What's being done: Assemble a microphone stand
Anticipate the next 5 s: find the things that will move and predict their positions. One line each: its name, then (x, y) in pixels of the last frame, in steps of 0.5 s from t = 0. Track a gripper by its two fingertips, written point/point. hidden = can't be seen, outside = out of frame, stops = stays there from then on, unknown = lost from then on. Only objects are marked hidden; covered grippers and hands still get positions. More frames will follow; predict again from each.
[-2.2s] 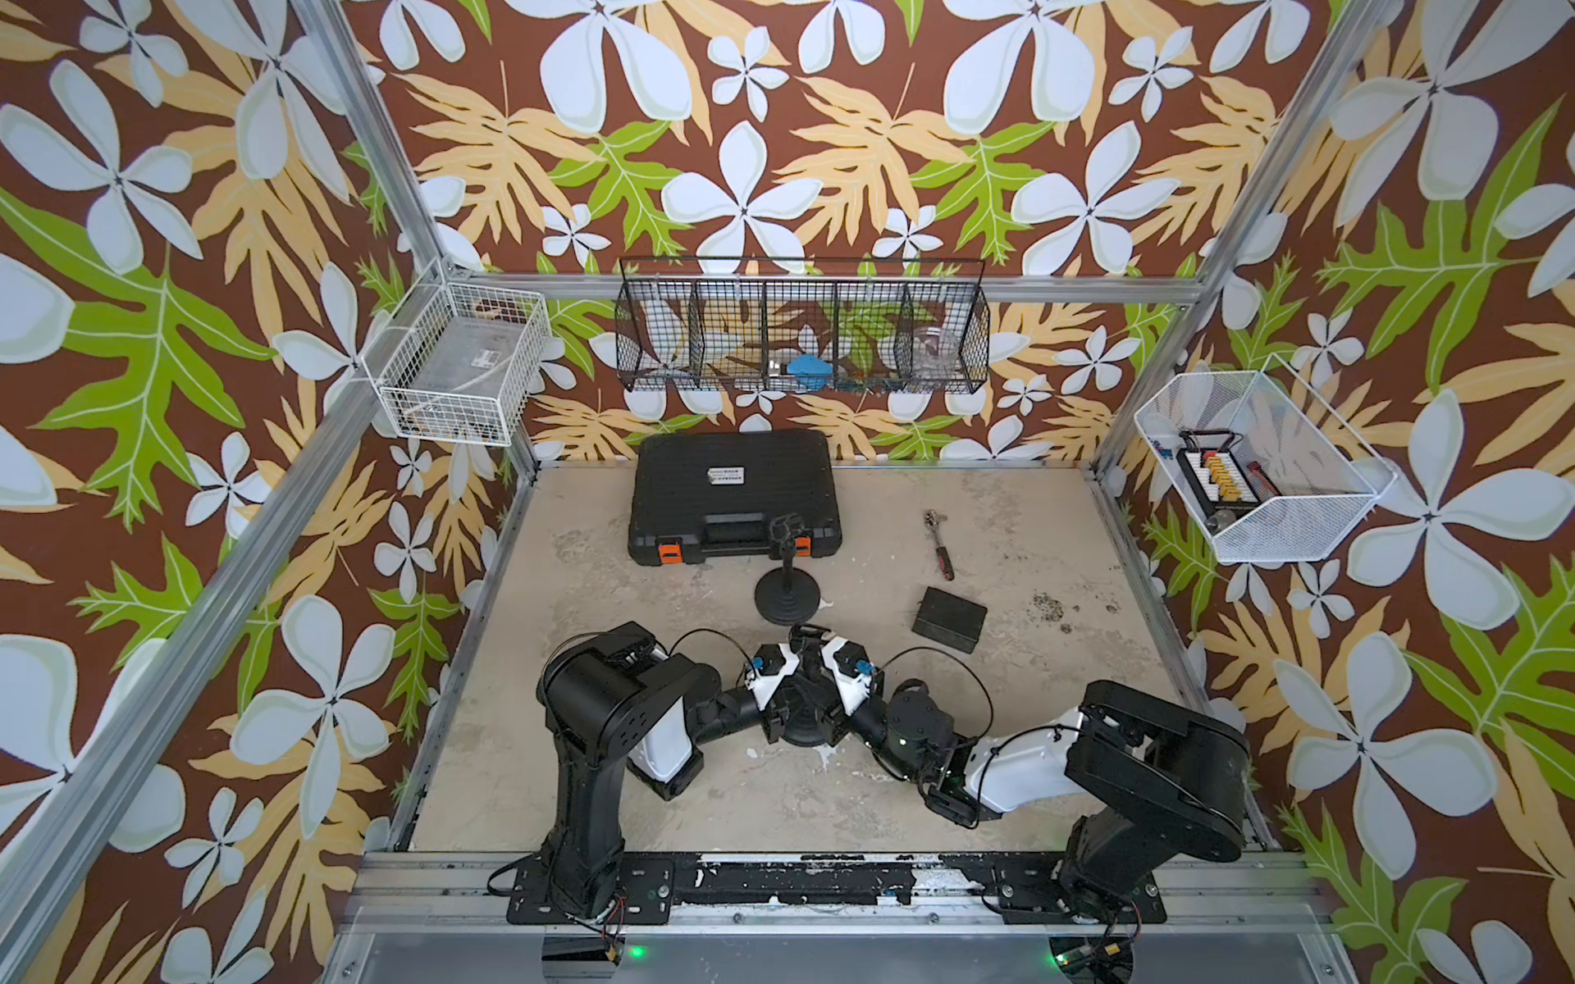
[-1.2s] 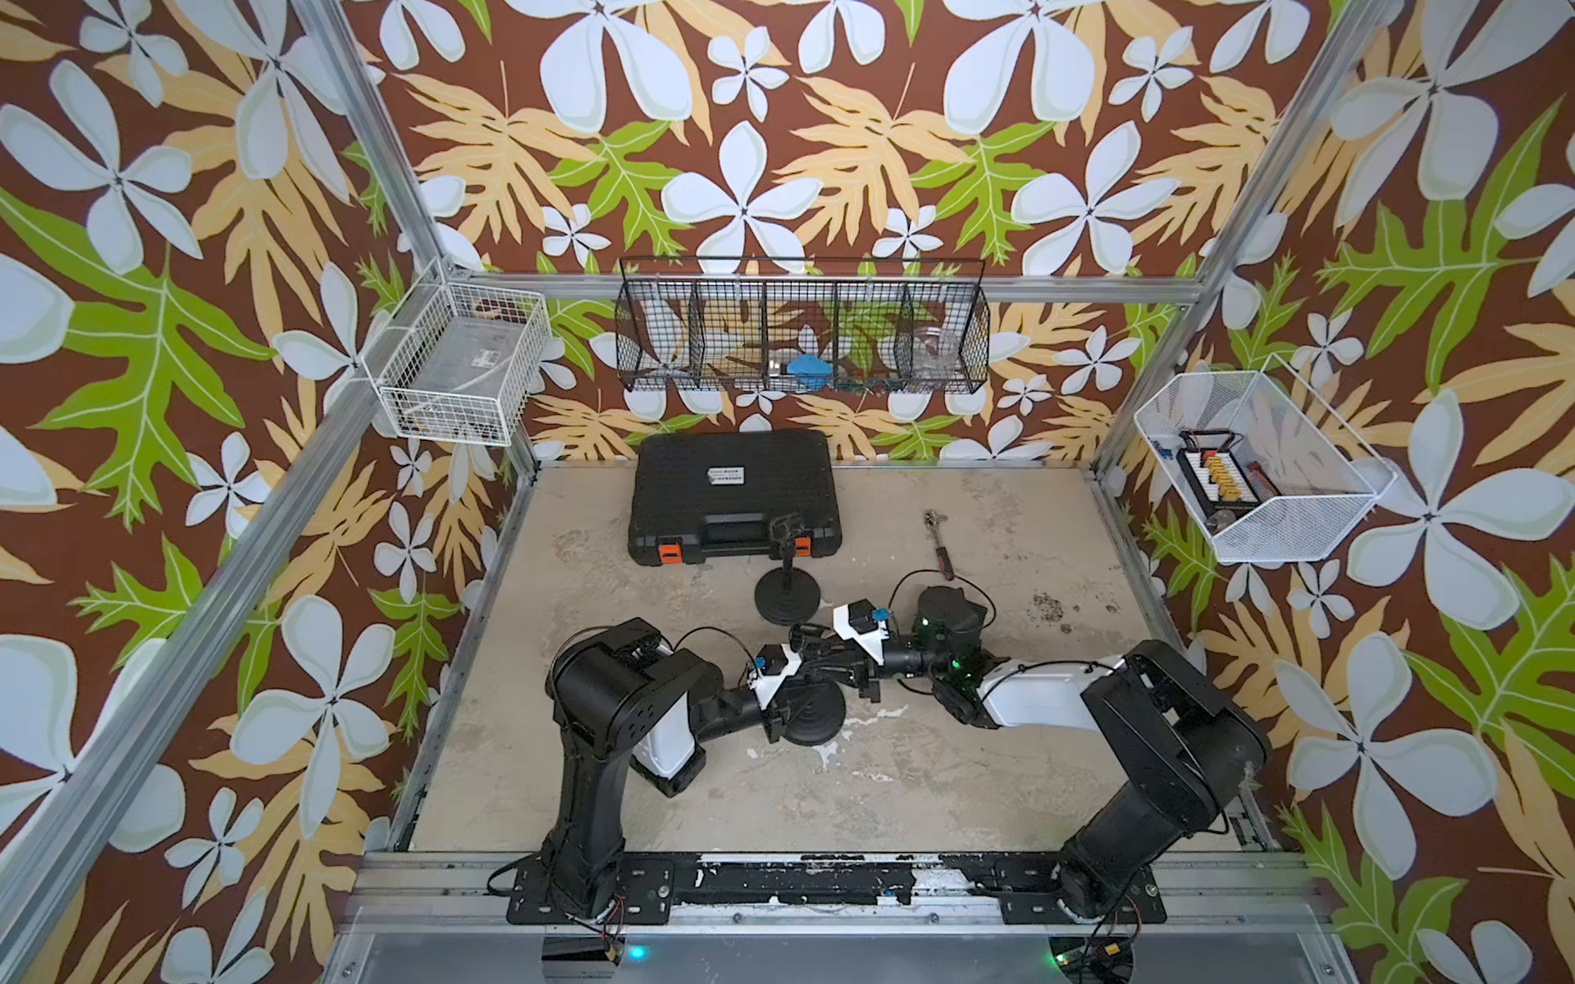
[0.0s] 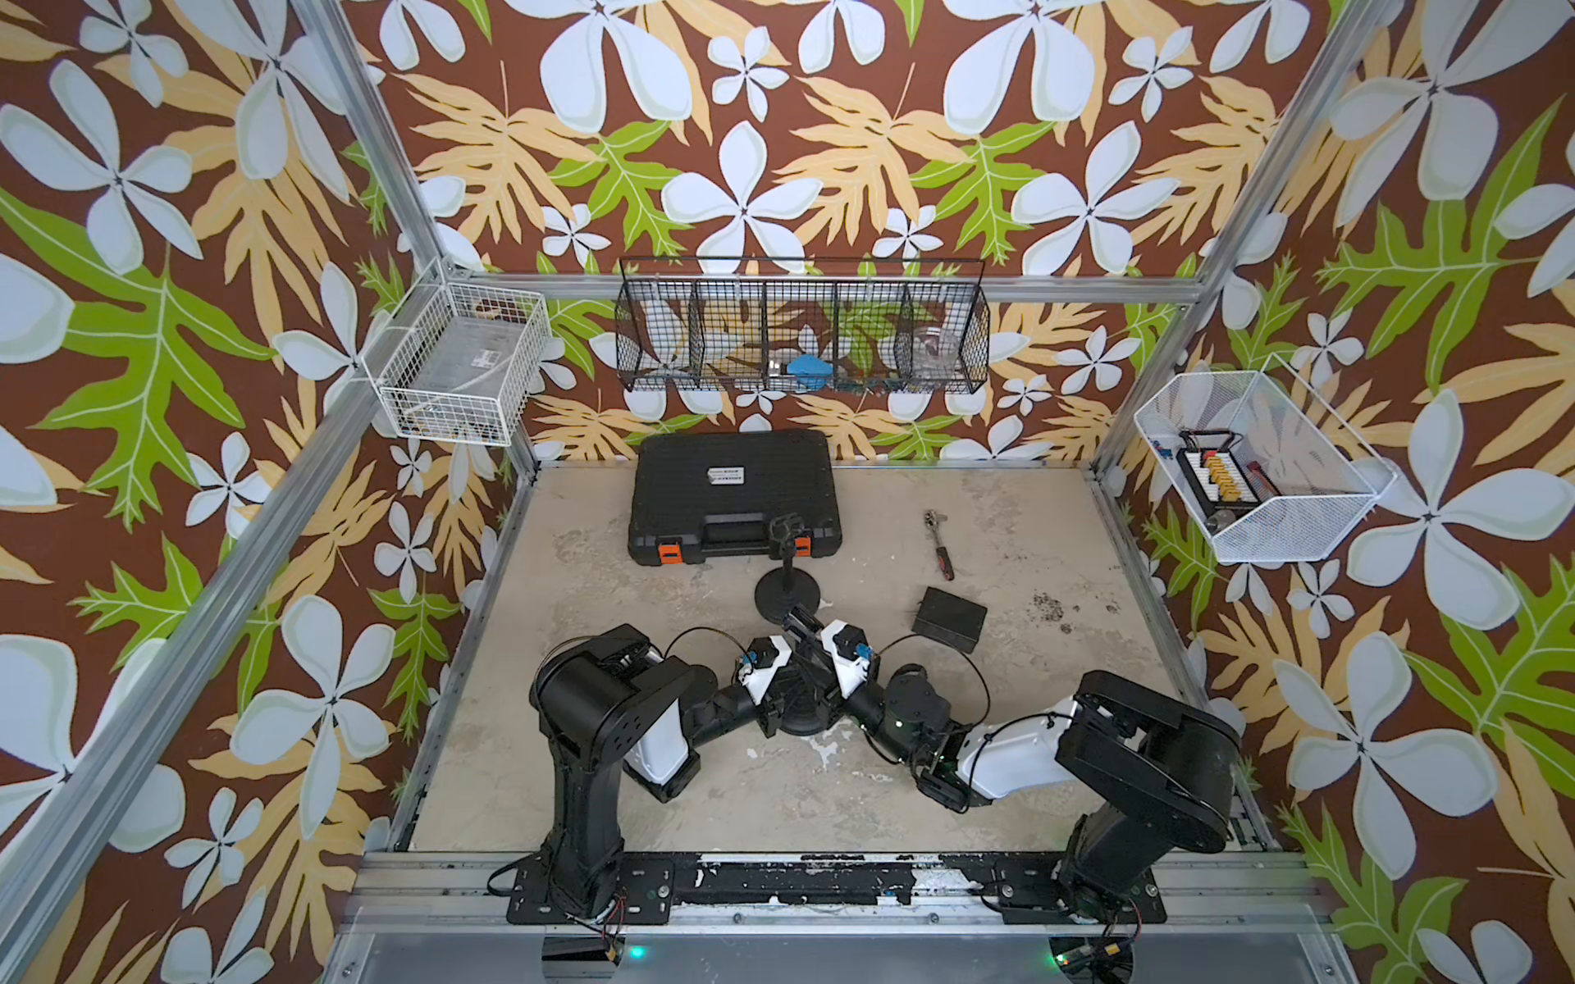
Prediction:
robot's right gripper: (792, 656)/(807, 643) (817, 678)/(825, 650) (802, 657)/(802, 643) (807, 663)/(811, 653) (806, 651)/(815, 645) (802, 654)/(817, 642) (816, 680)/(832, 642) (810, 666)/(808, 635) (804, 656)/(803, 645) stops

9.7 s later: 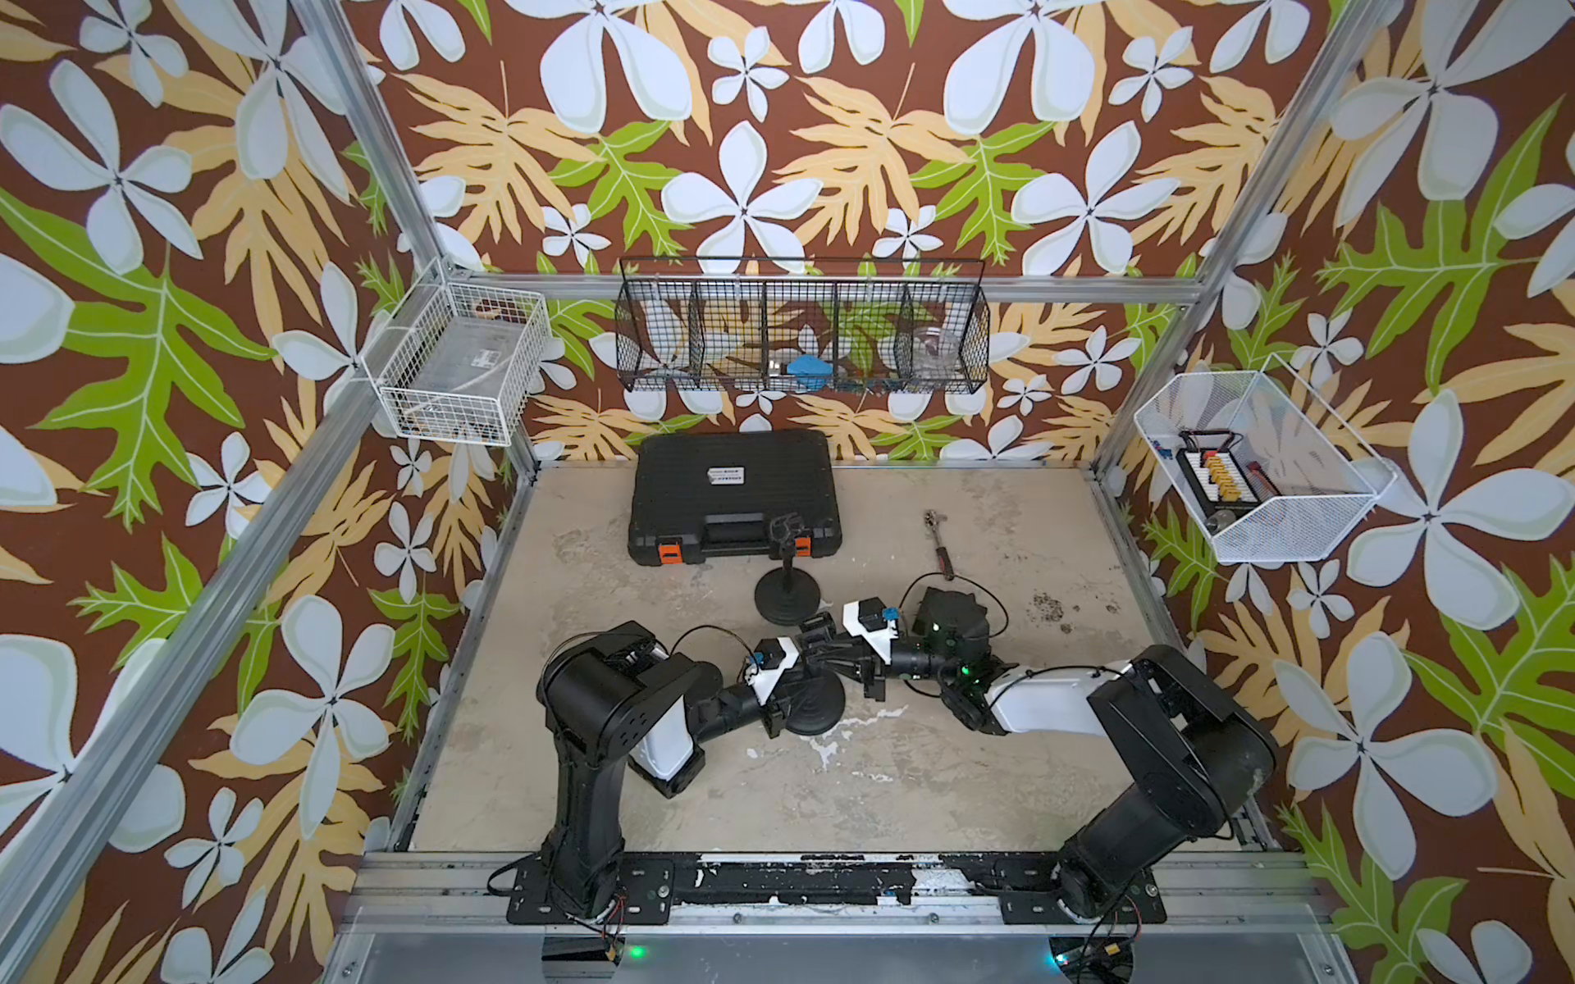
round black stand base: (810, 699) (810, 699) (810, 696) (810, 696) (810, 696) (807, 699) (805, 674) (807, 658) (810, 641) (812, 625) (801, 621)
black pole with microphone clip: (815, 647) (819, 649) (817, 647) (817, 647) (817, 647) (817, 649) (819, 613) (826, 595) (833, 576) (839, 558) (825, 556)
robot's left gripper: (816, 668)/(824, 682) (814, 663)/(825, 682) (820, 661)/(826, 669) (820, 664)/(825, 673) (821, 665)/(826, 673) (816, 665)/(827, 684) (796, 629)/(814, 651) (778, 598)/(797, 600) (772, 633)/(788, 621) (786, 638)/(792, 624) (787, 633)/(789, 627)
robot's right gripper: (810, 657)/(811, 653) (813, 657)/(820, 649) (809, 653)/(817, 646) (814, 682)/(828, 651) (809, 659)/(819, 635) (805, 650)/(807, 644) (808, 622)/(813, 612) (821, 576)/(828, 566) (833, 557)/(840, 546) (829, 564)/(835, 553) (811, 581)/(816, 568)

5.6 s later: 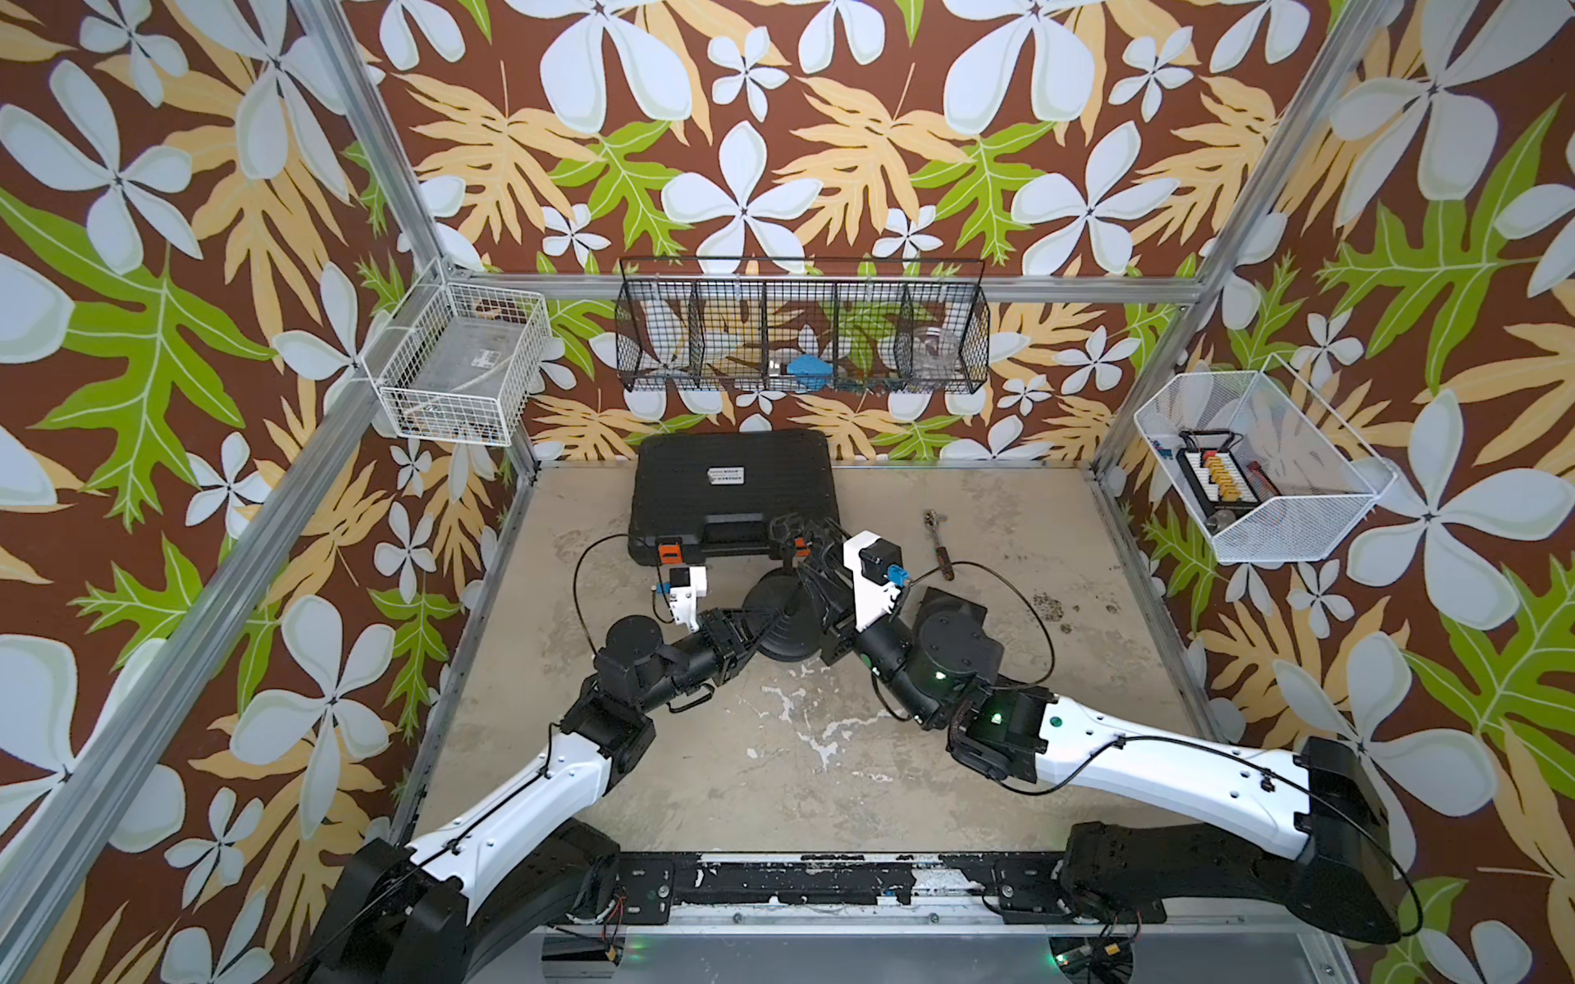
black pole with microphone clip: (807, 553) (811, 553) (814, 553) (816, 553) (809, 543) (808, 521) (823, 532) (832, 541) (833, 539) (830, 524) (833, 526)
robot's right gripper: (803, 562)/(816, 555) (802, 573)/(836, 530) (826, 576)/(832, 535) (812, 557)/(813, 545) (802, 543)/(813, 536) (809, 555)/(845, 520) (825, 561)/(831, 521) (823, 551)/(824, 543) (820, 534)/(833, 528) (826, 545)/(856, 519) (839, 564)/(855, 516)

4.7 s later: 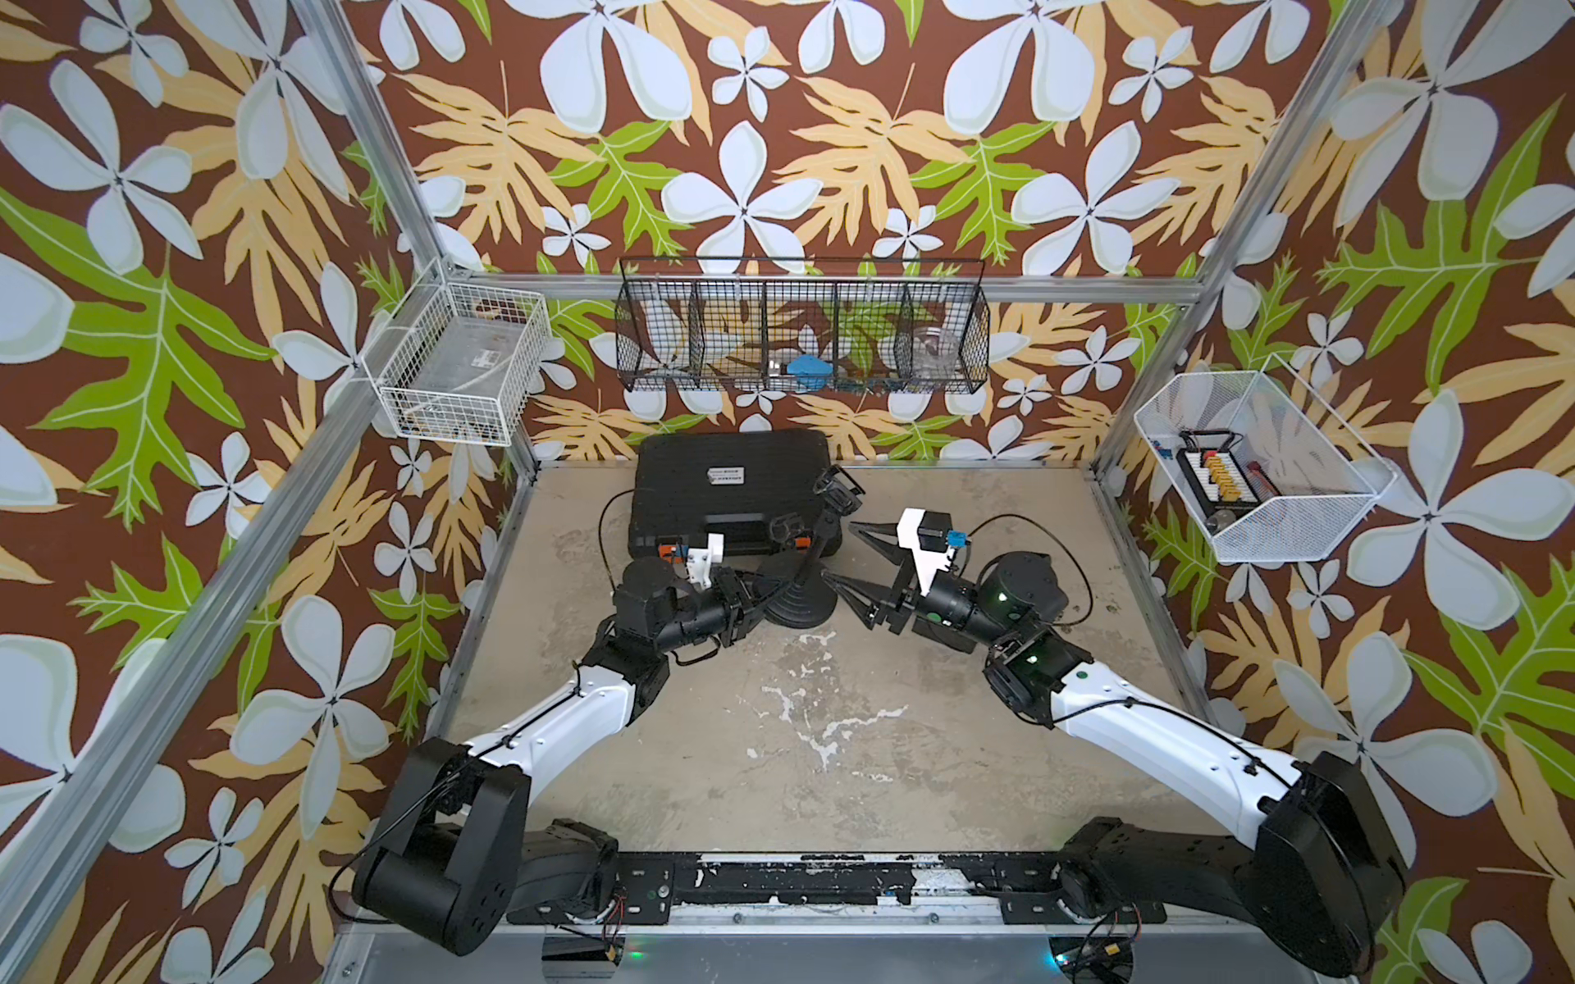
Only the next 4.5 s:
round black stand base: (797, 588) (807, 605) (808, 605) (809, 605) (810, 590) (812, 599) (815, 605) (815, 603) (799, 587) (750, 554)
black pole with microphone clip: (829, 517) (837, 531) (839, 531) (841, 531) (837, 517) (839, 525) (841, 531) (840, 529) (828, 512) (806, 493)
robot's left gripper: (786, 588)/(788, 580) (796, 602)/(798, 595) (803, 609)/(804, 601) (800, 604)/(802, 596) (798, 590)/(799, 582) (800, 590)/(801, 583) (804, 603)/(806, 595) (805, 602)/(806, 595) (801, 589)/(802, 582) (736, 535)/(740, 530)
robot's right gripper: (825, 573)/(849, 527) (842, 556)/(851, 515) (834, 561)/(833, 541) (817, 541)/(825, 534) (803, 542)/(855, 515) (844, 570)/(858, 532) (832, 561)/(834, 531) (825, 548)/(831, 538) (811, 540)/(868, 519) (858, 619)/(913, 581)

